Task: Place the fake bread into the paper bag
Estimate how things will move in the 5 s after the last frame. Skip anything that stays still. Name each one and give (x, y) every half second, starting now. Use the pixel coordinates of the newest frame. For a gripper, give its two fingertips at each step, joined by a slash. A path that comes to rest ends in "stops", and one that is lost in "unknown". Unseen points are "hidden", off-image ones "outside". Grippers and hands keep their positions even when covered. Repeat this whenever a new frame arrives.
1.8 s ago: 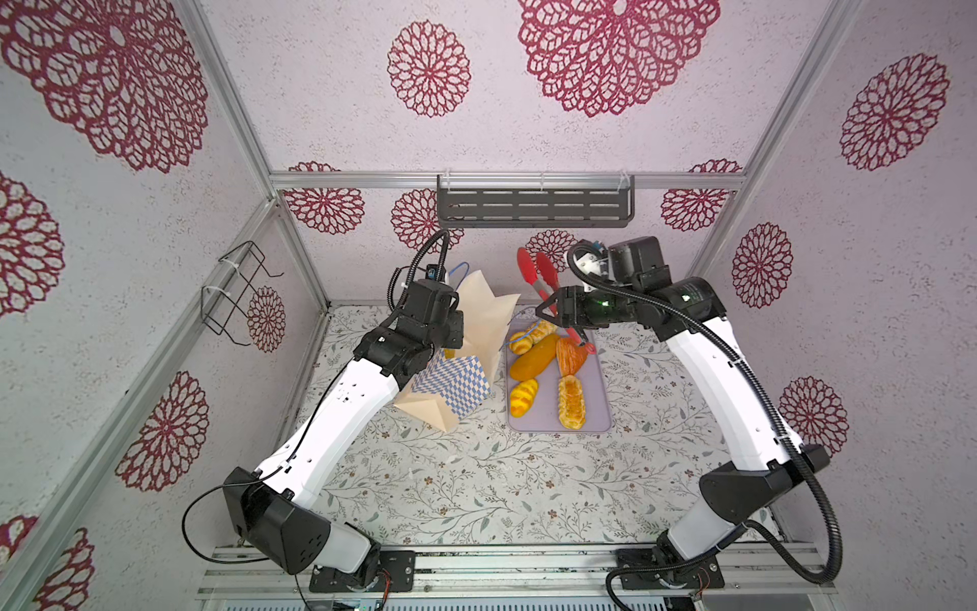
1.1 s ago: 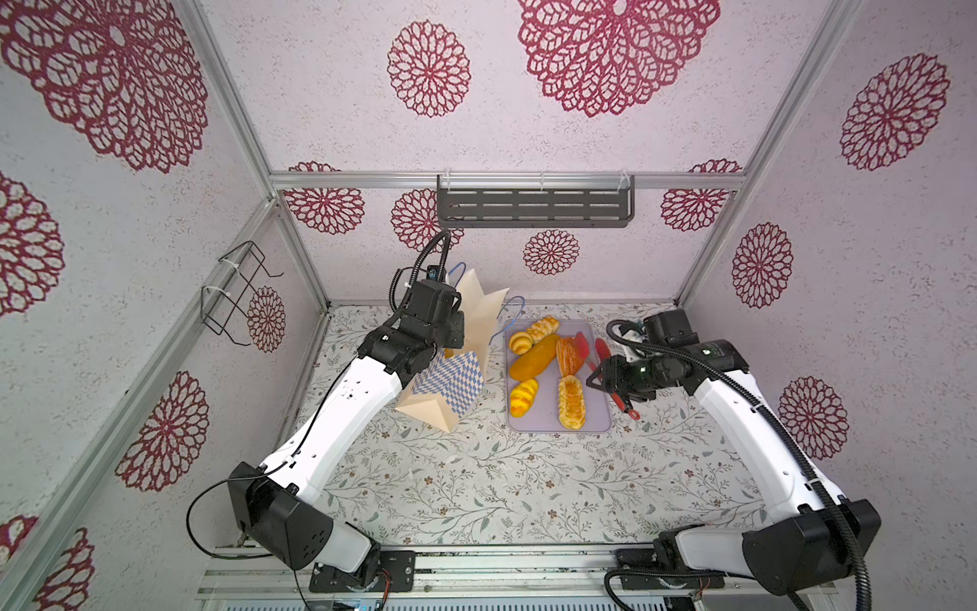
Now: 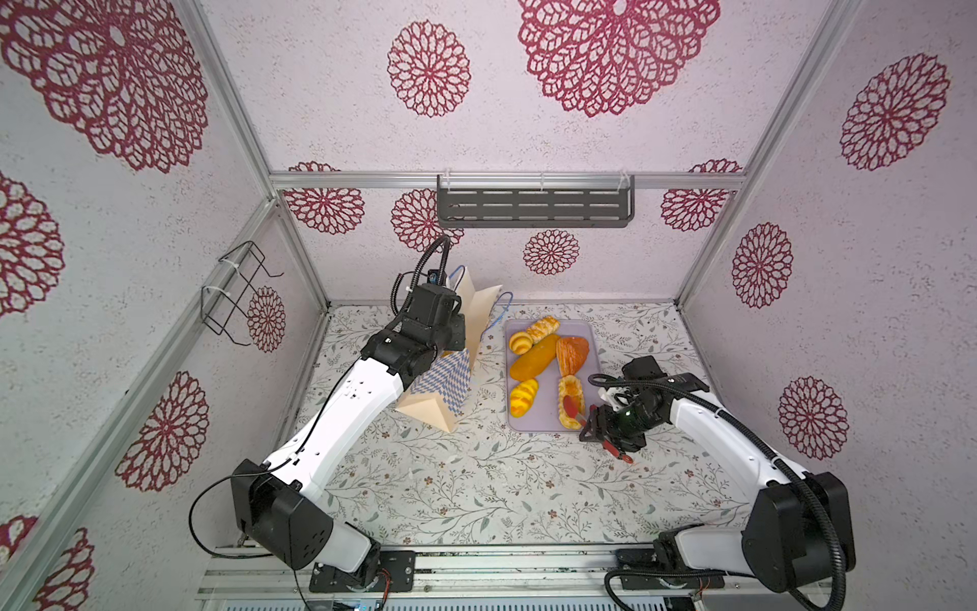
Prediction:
red tongs: (597, 429) (592, 428) (588, 429) (588, 421) (579, 373) (548, 301) (521, 310) (533, 353) (534, 363) (539, 351) (556, 336)
flaky oblong bread: (571, 402) (571, 402) (569, 400) (564, 393) (555, 336) (526, 255) (498, 265) (504, 314) (501, 332) (490, 348) hidden
robot's right gripper: (580, 439)/(602, 447) (575, 439)/(597, 446) (573, 441)/(592, 447) (580, 435)/(592, 439) (584, 384)/(595, 387) (546, 309)/(555, 312) (515, 329)/(525, 331) (525, 371)/(537, 372) (523, 382)/(539, 383) (519, 371)/(538, 371) (557, 337)/(577, 339)

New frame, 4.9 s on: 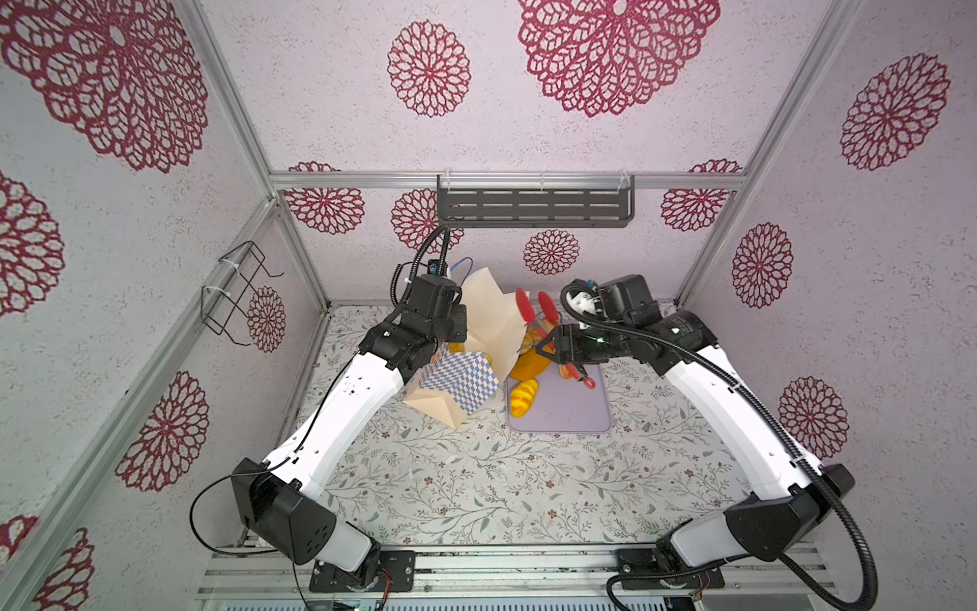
red tongs: (553, 333) (572, 350) (591, 368) (597, 375) (591, 373) (586, 371) (585, 371) (594, 370) (603, 325) (551, 295) (534, 315)
orange triangular pastry: (571, 354) (571, 354) (571, 354) (571, 354) (571, 354) (570, 354) (567, 354) (571, 345) (579, 290) (516, 251) (501, 276)
robot's right gripper: (538, 349)/(558, 350) (597, 346)/(615, 354) (587, 379)/(602, 391) (580, 378)/(594, 391) (574, 380)/(588, 393) (570, 376)/(584, 390) (573, 380)/(582, 388) (584, 380)/(591, 386) (590, 339)/(598, 344) (542, 310)/(549, 313) (525, 330)/(534, 333)

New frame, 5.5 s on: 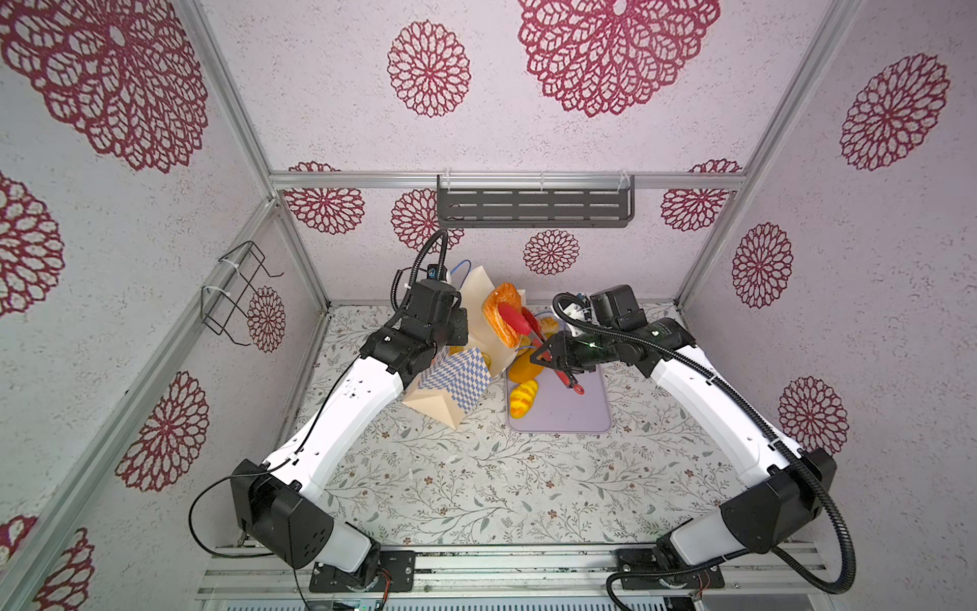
red tongs: (539, 344) (539, 350) (536, 339) (539, 320) (598, 300) (590, 365) (571, 380) (561, 384) stops
orange triangular pastry: (504, 315) (505, 321) (497, 346) stops
robot's right gripper: (530, 360)/(540, 362) (528, 365)/(544, 367) (523, 358)/(540, 360) (521, 337)/(537, 339) (582, 309)/(596, 318) (570, 381)/(581, 394) (552, 387)/(563, 400) (545, 388)/(556, 402) (541, 381)/(550, 395) (540, 377)/(547, 390) (548, 385)/(552, 392)

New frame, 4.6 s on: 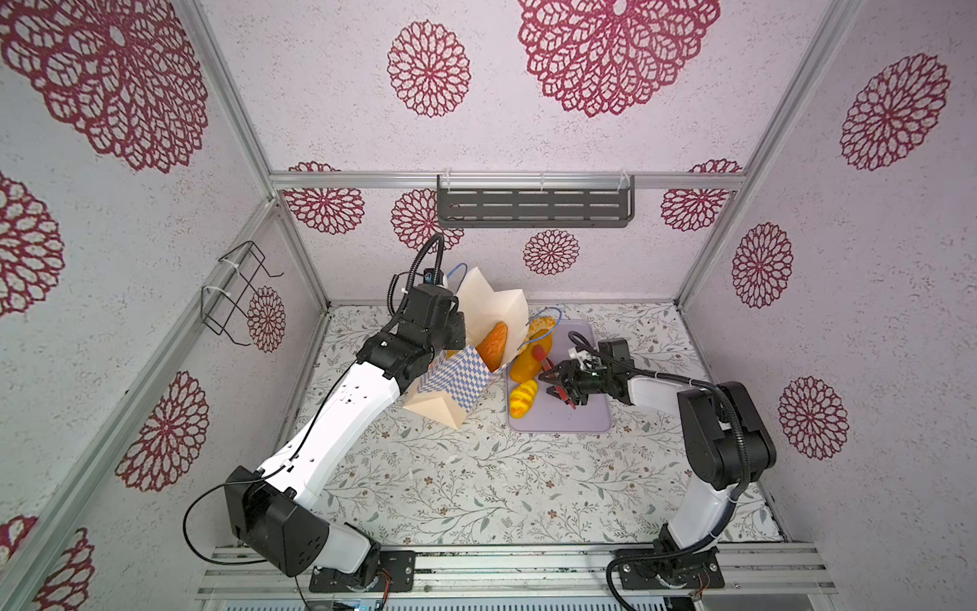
red tongs: (554, 376) (560, 377) (588, 351) (583, 314) (537, 333) (546, 341) (566, 324) (593, 348) (574, 383) (559, 407) (547, 418)
long smooth orange loaf: (531, 357) (536, 356) (566, 318) (557, 270) (501, 302) (495, 332) (472, 344) (464, 347) (461, 346) stops
robot's right gripper: (540, 377)/(547, 390) (551, 384)/(555, 391) (578, 361)/(584, 366) (568, 312)/(575, 315) (531, 356)/(540, 357) (523, 362)/(541, 363) (533, 340)/(551, 341) (588, 354)/(605, 361) (558, 395)/(574, 404) (541, 413)/(558, 423) (531, 426)/(548, 436)

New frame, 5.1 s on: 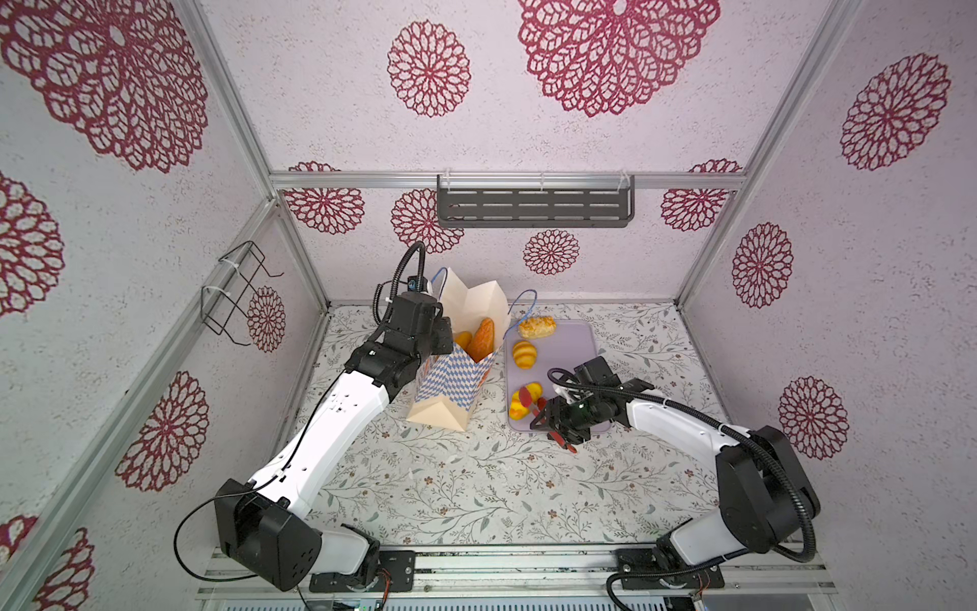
red tongs: (547, 419) (545, 415) (543, 412) (554, 400) (577, 373) (587, 310) (530, 305) (516, 336) (516, 333) (539, 309) (610, 303)
yellow ridged croissant: (525, 400) (523, 399) (521, 398) (531, 384) (555, 349) (568, 273) (499, 267) (484, 309) (480, 342) (465, 351) (464, 351)
robot's right gripper: (531, 427)/(548, 437) (528, 422)/(544, 431) (532, 424)/(543, 429) (547, 413)/(556, 418) (569, 385)/(577, 390) (579, 320)/(587, 324) (522, 320)/(530, 321) (508, 351)/(519, 352) (501, 355)/(520, 355) (518, 320)/(536, 320) (595, 313)/(611, 321)

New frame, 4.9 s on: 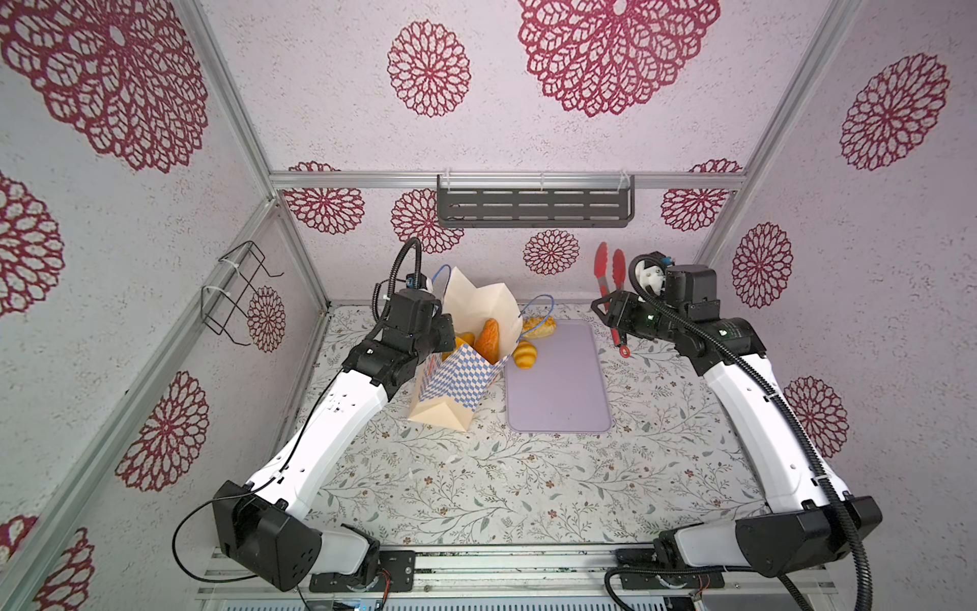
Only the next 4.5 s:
red tongs: (612, 293) (601, 342) (563, 362) (546, 362) (540, 365) (539, 367) (545, 355) (556, 329) (568, 303) (537, 306)
small round striped bun: (524, 356) (524, 356) (524, 356) (524, 356) (523, 355) (522, 353) (528, 338) (539, 305) (549, 272) (511, 274)
robot's left gripper: (443, 324)/(443, 324) (443, 324)/(443, 324) (441, 323)/(442, 323) (429, 326)/(429, 326) stops
robot's right gripper: (591, 305)/(608, 312) (585, 350)/(600, 357) (545, 371)/(563, 374) (537, 372)/(558, 373) (528, 374)/(550, 375) (528, 378)/(549, 378) (533, 383)/(547, 383) (554, 368)/(568, 369) (565, 326)/(579, 328) (526, 314)/(538, 313)

